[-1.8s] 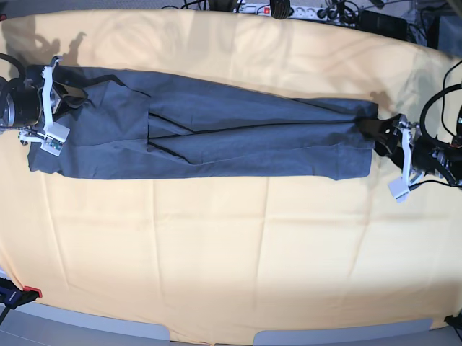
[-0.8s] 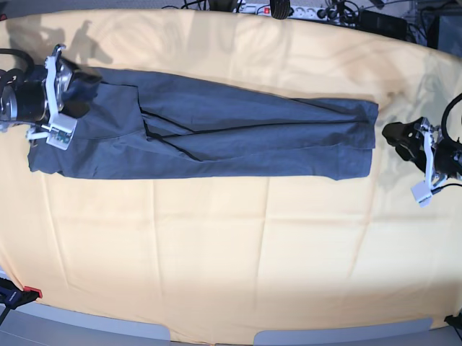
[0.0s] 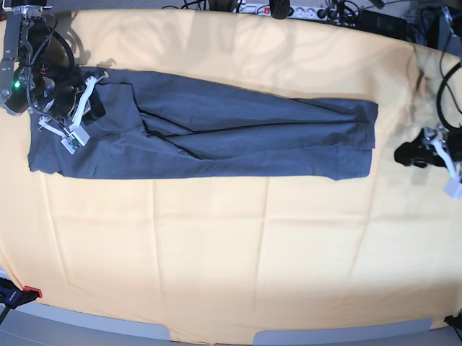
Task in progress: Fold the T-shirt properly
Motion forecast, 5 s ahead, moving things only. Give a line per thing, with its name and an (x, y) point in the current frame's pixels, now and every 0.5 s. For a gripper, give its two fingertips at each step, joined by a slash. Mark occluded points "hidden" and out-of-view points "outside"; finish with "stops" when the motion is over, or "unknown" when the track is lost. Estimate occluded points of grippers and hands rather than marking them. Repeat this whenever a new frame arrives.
dark blue T-shirt: (192, 130) (192, 130) (191, 130) (193, 130) (210, 129) (226, 130) (212, 128) (192, 125) (188, 123) stops
robot's left gripper: (411, 163)/(395, 160) (369, 146)/(355, 145) (347, 142)/(336, 139) (346, 148)/(344, 147) (388, 150)/(386, 150) (397, 157)/(396, 157) (341, 163)/(340, 161) (267, 148)/(265, 145) (283, 160)/(277, 151) (276, 136)/(275, 136) (290, 134)/(289, 134)
robot's right gripper: (107, 115)/(107, 116) (107, 115)/(107, 115) (112, 116)/(111, 116) (116, 117)/(115, 118) (130, 134)/(117, 146) (134, 126)/(121, 139) (146, 124)/(133, 136) (146, 122)/(133, 135) (146, 122)/(133, 135) (102, 156)/(78, 166) (86, 112)/(64, 112)

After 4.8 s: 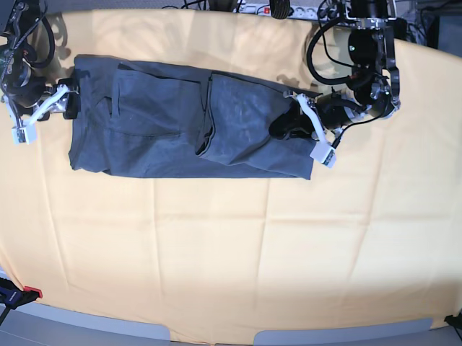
dark blue T-shirt: (188, 123) (188, 123) (189, 122) (157, 125) (149, 135) (187, 135) (202, 126) (214, 118) (214, 118) (214, 119) (210, 131)
robot's left gripper: (278, 136)/(277, 136) (294, 134)/(293, 133) (293, 134)/(293, 134) (347, 164)/(346, 163) (365, 143)/(364, 143) (364, 141)/(364, 141) (364, 141)/(364, 141) (364, 142)/(364, 141) (267, 96)/(267, 95) (225, 54)/(225, 53) (233, 104)/(232, 103)
robot's right gripper: (77, 120)/(52, 122) (110, 120)/(95, 120) (121, 113)/(119, 113) (71, 137)/(68, 138) (101, 153)/(98, 155) (190, 139)/(187, 142) (261, 108)/(238, 146) (204, 171)/(203, 172) (184, 202)/(183, 203) (195, 187)/(194, 188) (168, 159)/(167, 160)

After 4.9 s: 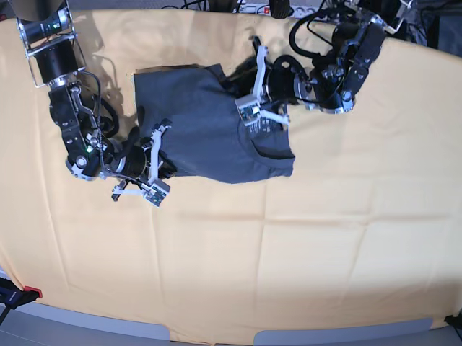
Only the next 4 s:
dark blue T-shirt: (211, 125) (209, 154) (213, 156) (214, 156) (216, 155) stops
robot's left gripper: (232, 94)/(231, 93) (251, 168)/(250, 167) (271, 206)/(271, 205) (284, 193)/(283, 192) (320, 225)/(319, 225) (331, 204)/(330, 204) (340, 162)/(339, 162) (336, 91)/(335, 90) outside
robot's right gripper: (174, 164)/(174, 165) (169, 128)/(168, 129) (148, 127)/(147, 127) (152, 125)/(151, 125) (170, 100)/(169, 101) (166, 129)/(165, 129) (163, 138)/(162, 139) (92, 75)/(92, 76) outside

